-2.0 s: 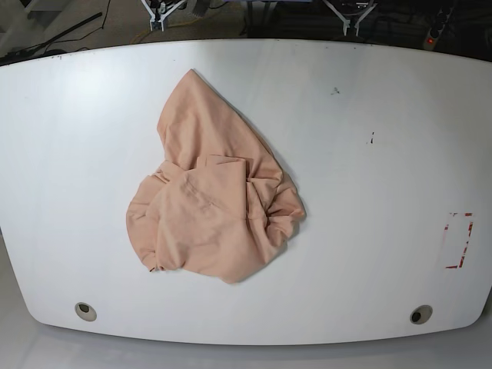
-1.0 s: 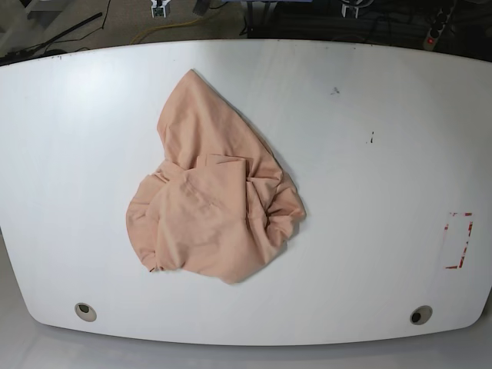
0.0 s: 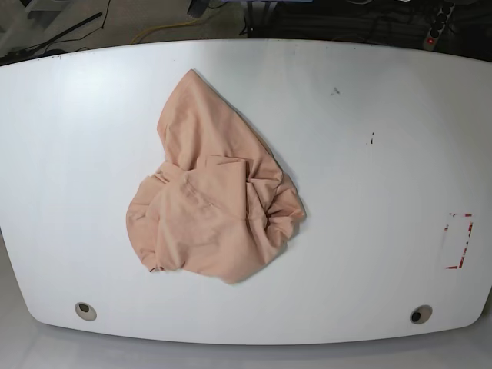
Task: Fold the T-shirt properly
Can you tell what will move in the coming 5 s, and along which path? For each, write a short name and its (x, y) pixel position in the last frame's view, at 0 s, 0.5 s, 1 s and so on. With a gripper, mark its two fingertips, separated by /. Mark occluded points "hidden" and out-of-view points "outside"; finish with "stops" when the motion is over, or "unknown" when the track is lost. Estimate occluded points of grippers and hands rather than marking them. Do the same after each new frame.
robot's left gripper: (411, 6)/(378, 0) (426, 48)/(390, 42) (427, 60)/(379, 55) (422, 81)/(373, 77) (423, 81)/(374, 77) (423, 81)/(374, 77) (423, 84)/(375, 80) (422, 84)/(374, 80) (413, 91)/(364, 87) (336, 121)/(289, 105) (281, 144)/(239, 121)
robot's right gripper: outside (145, 13)/(135, 13) (150, 68)/(134, 68) (164, 124)/(138, 129) (173, 181)/(148, 190) (155, 210)/(133, 212) (161, 220)/(141, 218) (166, 217)/(148, 214) (159, 223)/(158, 223) (167, 271)/(166, 272) (156, 298)/(155, 298)

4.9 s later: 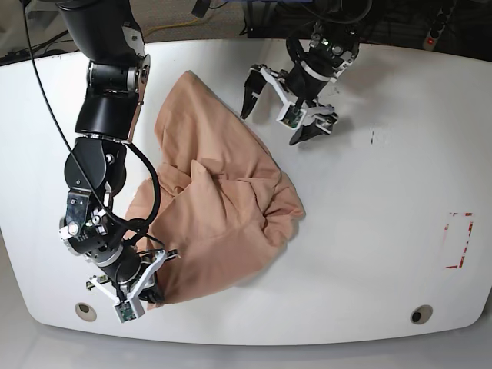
peach T-shirt: (211, 201) (211, 201) (212, 209) (243, 212) (249, 208) (253, 205) (252, 204) (251, 205) (249, 207) (259, 225) (323, 295)
robot's left gripper: (290, 140)/(247, 117) (246, 137)/(210, 107) (248, 144)/(234, 133) (345, 160)/(344, 159) (387, 148)/(356, 129) (361, 131)/(331, 111) (349, 117)/(320, 97) (333, 110)/(311, 94) (337, 124)/(336, 124) (396, 178)/(395, 177) (480, 276)/(479, 276)
robot's right gripper: (158, 299)/(157, 299) (155, 296)/(154, 296) (152, 295)/(151, 295) (152, 290)/(151, 290) (154, 290)/(153, 290) (154, 290)/(153, 290) (154, 290)/(153, 290) (155, 284)/(155, 284) (153, 289)/(152, 289) (134, 334)/(133, 334) outside

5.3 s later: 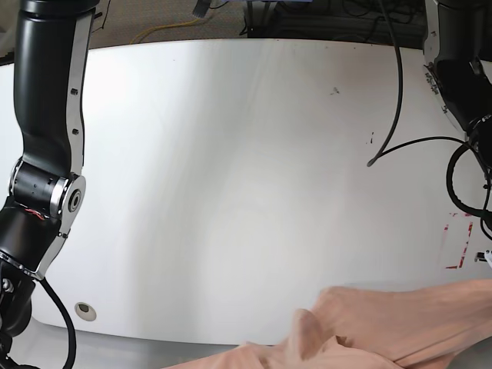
peach T-shirt: (361, 337) (302, 272) (296, 202) (302, 173) (304, 164) (304, 165) (304, 165) (304, 165) (304, 165) (306, 164) (313, 171)
robot's left gripper: outside (485, 222)/(484, 222) (470, 138)/(469, 138) (463, 95)/(461, 94) (474, 132)/(437, 122) (451, 200)/(416, 192) (427, 220)/(396, 222) (409, 229)/(380, 234) (375, 223)/(358, 223) (379, 218)/(379, 218) (433, 221)/(432, 221)
robot's right gripper: outside (82, 324)/(81, 324) (103, 206)/(102, 206) (109, 172)/(108, 172) (111, 168)/(110, 168) (110, 169)/(109, 169) (113, 173)/(112, 173) (113, 173)/(112, 173) (113, 173)/(112, 173) (114, 180)/(114, 180) (92, 222)/(91, 222)

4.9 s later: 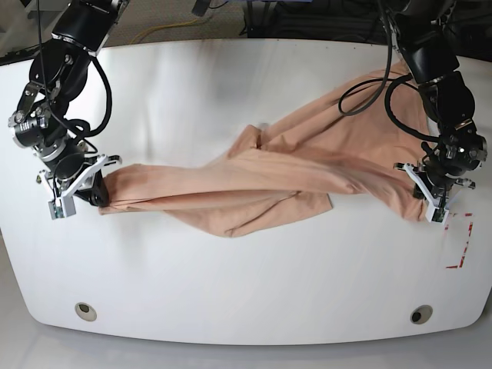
peach T-shirt: (309, 164) (322, 209) (330, 287) (357, 265) (386, 236) (391, 225) (394, 217) (401, 212) (401, 212) (396, 213) (371, 199)
robot's left gripper: (421, 203)/(420, 202) (476, 266)/(475, 266) outside outside outside outside (469, 153)/(441, 138) (393, 214)/(364, 201) (389, 220)/(362, 215) (366, 219)/(352, 214) (297, 186)/(292, 181)
robot's right gripper: (101, 204)/(100, 204) (81, 284)/(80, 284) outside (53, 316)/(52, 316) (113, 264)/(109, 265) (197, 251)/(170, 253) (197, 251)/(170, 253) (194, 239)/(166, 242) (183, 233)/(156, 234) (181, 230)/(154, 232) (171, 224)/(144, 224)

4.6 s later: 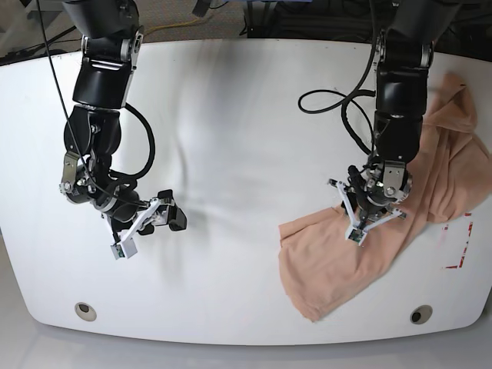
peach T-shirt: (393, 214) (364, 194) (335, 174) (311, 158) (311, 158) stops
robot's left gripper: (352, 217)/(344, 213) (288, 173)/(283, 167) (278, 146)/(272, 140) (279, 149)/(274, 143) (288, 154)/(268, 131) (329, 168)/(304, 149) (419, 161)/(391, 154) (466, 141)/(442, 140) (448, 137)/(425, 135) (444, 119)/(430, 118) (456, 133)/(455, 132)
robot's right gripper: (181, 228)/(153, 230) (167, 225)/(142, 224) (171, 206)/(148, 203) (192, 196)/(170, 191) (194, 194)/(171, 189) (186, 187)/(185, 187) (182, 192)/(181, 192) (183, 192)/(182, 192) (190, 188)/(189, 188) stops

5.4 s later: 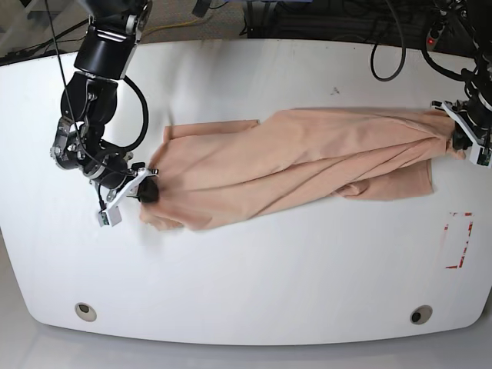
peach T-shirt: (292, 164) (298, 214) (327, 303) (318, 317) (289, 202) (297, 169) (297, 165) (297, 165) (297, 165) (287, 156) (274, 145)
robot's left gripper: (460, 156)/(459, 156) (478, 253)/(477, 253) outside outside (477, 203)/(476, 203) (454, 145)/(453, 145) (454, 137)/(453, 137) (448, 139)/(447, 138) (448, 139)/(447, 139) (445, 149)/(444, 148) (398, 166)/(397, 166)
robot's right gripper: (152, 202)/(151, 202) (119, 283)/(118, 283) outside outside (126, 215)/(125, 215) (139, 171)/(130, 170) (143, 127)/(126, 123) (172, 111)/(155, 106) (173, 112)/(171, 112) (158, 93)/(157, 93) (128, 101)/(127, 101)

